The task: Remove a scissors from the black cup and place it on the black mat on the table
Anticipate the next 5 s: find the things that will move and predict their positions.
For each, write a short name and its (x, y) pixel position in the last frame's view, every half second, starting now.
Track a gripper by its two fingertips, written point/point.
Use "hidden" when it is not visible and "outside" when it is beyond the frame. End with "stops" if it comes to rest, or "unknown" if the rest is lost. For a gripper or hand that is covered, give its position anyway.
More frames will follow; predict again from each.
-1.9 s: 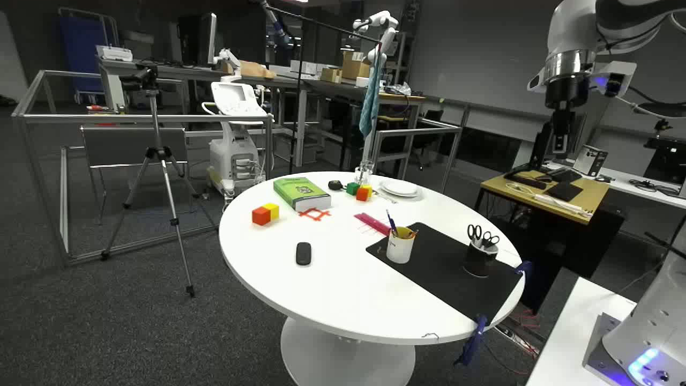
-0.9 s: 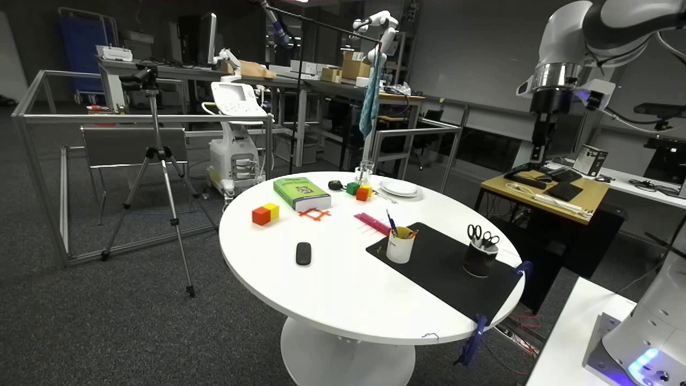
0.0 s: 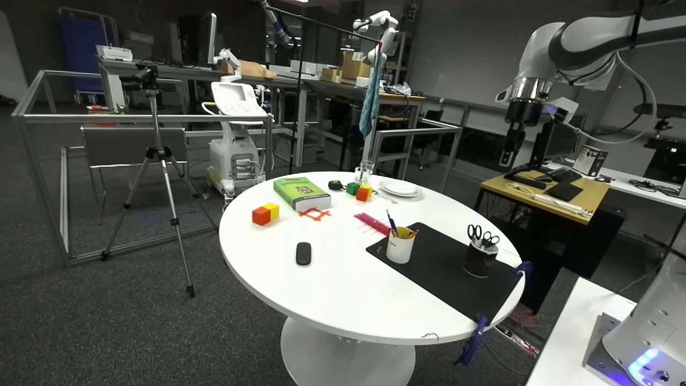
gripper: (506, 168)/(503, 167) (502, 168)/(499, 168) (502, 169)/(500, 172) (502, 170)/(500, 173) (500, 170)/(497, 174) (486, 172)/(484, 177) (478, 181)/(480, 187) (473, 184)/(481, 193) (473, 187)/(483, 196) (473, 188)/(483, 198) (468, 193)/(480, 204)

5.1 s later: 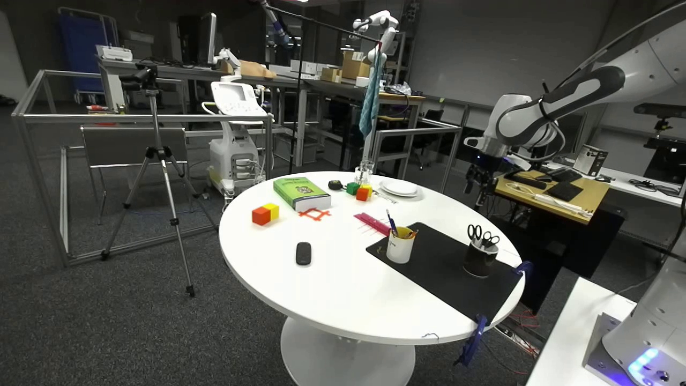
gripper: (466, 193)/(478, 205) (466, 197)/(479, 209) (466, 203)/(480, 214) (461, 208)/(475, 220) (460, 214)/(474, 227) (466, 219)/(481, 230) (466, 221)/(480, 230) (469, 227)/(474, 230) (474, 228)/(476, 229) (478, 225)/(480, 226) (478, 222)/(479, 223)

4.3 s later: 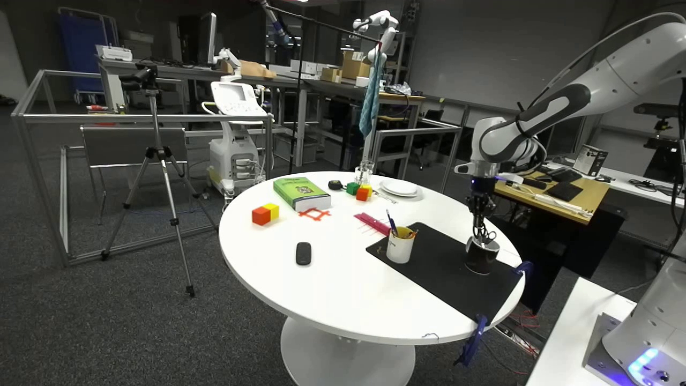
large black-handled scissors: (479, 241) (477, 239) (475, 237) (473, 236) (468, 233) (463, 230) (461, 228) (460, 221) (458, 213) (457, 202) (456, 192)
black cup: (481, 256) (481, 255) (480, 255) (478, 254) (473, 250) (467, 247) (466, 246) (464, 245) stops
small black-handled scissors: (483, 246) (483, 244) (482, 243) (480, 242) (476, 239) (472, 237) (472, 239) stops
gripper: (477, 227)/(478, 228) (478, 223)/(480, 224) (474, 220)/(476, 221) (471, 219)/(473, 220) (466, 217)/(467, 218) (461, 213)/(463, 215) (461, 210)/(462, 212) (461, 205)/(462, 206) (461, 195)/(462, 197) (461, 185)/(462, 186) (461, 177)/(462, 179)

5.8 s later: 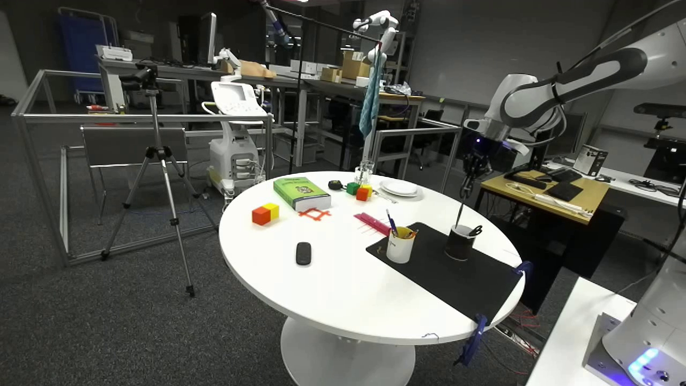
large black-handled scissors: (462, 205) (468, 214) (459, 222) (453, 229) (458, 235) (458, 242) (442, 257) stops
gripper: (464, 187)/(466, 189) (468, 196)/(470, 198) (458, 204)/(460, 205) (449, 211)/(451, 212) (452, 218)/(454, 219) (451, 224)/(452, 225) (444, 221)/(452, 223) (440, 209)/(455, 213) (434, 198)/(448, 204) (433, 181)/(442, 190) (447, 173)/(451, 184)

